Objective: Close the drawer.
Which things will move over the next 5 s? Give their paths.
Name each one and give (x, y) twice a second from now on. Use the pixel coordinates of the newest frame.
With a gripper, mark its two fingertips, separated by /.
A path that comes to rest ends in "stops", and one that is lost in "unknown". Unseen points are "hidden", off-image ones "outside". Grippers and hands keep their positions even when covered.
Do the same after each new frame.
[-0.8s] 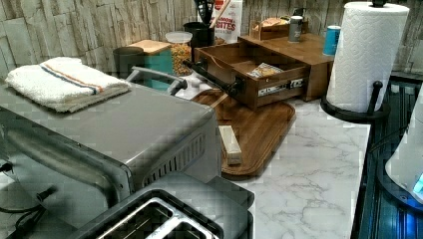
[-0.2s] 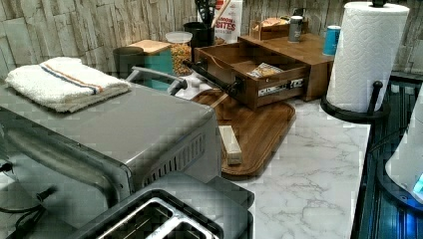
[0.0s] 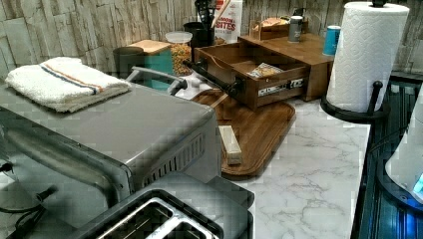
wooden drawer with black handle: (247, 74) (247, 74) (247, 74) (247, 74) (247, 74) (254, 72) (260, 71) (267, 69) (274, 68) (282, 66) (290, 65)
black robot gripper: outside outside (188, 65)/(185, 64) (191, 81)/(188, 79) (194, 97)/(191, 95) (205, 92)/(202, 90) (216, 86)/(212, 84) (226, 81)/(223, 79) (235, 79)/(232, 77) (245, 76)/(242, 74) (254, 73)/(251, 71)

